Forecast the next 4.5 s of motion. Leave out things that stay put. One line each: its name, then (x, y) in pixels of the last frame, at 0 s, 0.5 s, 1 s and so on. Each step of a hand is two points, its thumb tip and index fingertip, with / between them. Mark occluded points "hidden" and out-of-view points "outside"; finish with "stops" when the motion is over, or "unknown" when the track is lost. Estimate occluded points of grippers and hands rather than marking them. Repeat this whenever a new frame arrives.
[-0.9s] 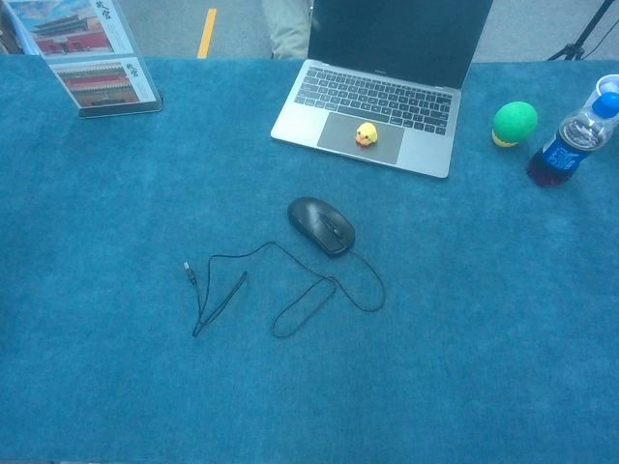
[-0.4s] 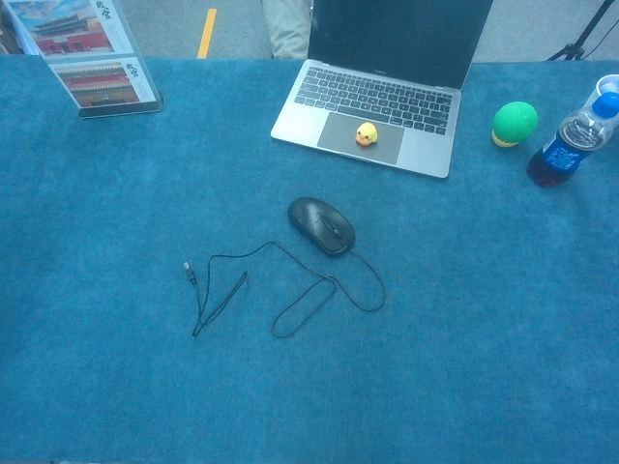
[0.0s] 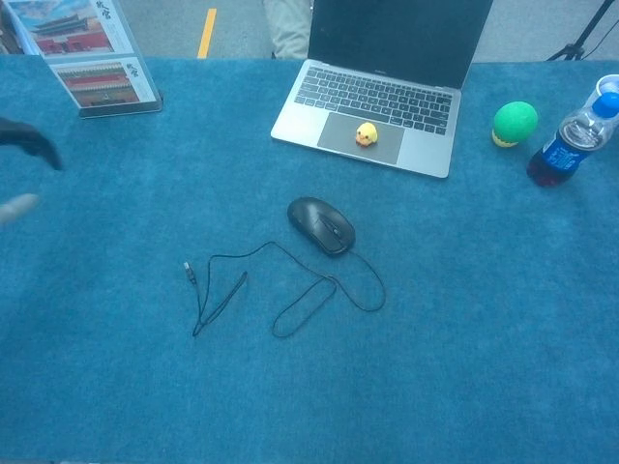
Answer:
black USB mouse cable: (277, 287) (277, 287) (277, 287) (277, 287) (277, 287) (277, 287) (278, 288) (278, 287) (281, 282) (283, 276)
five-fingered robot hand: (37, 199)/(59, 167) (139, 243)/(163, 219) (184, 277)/(204, 262) (191, 273)/(206, 260) (192, 273)/(205, 262) (188, 280)/(202, 270) (189, 283)/(204, 272) (188, 282)/(200, 273) (188, 272)/(192, 267) (188, 235)/(192, 228)

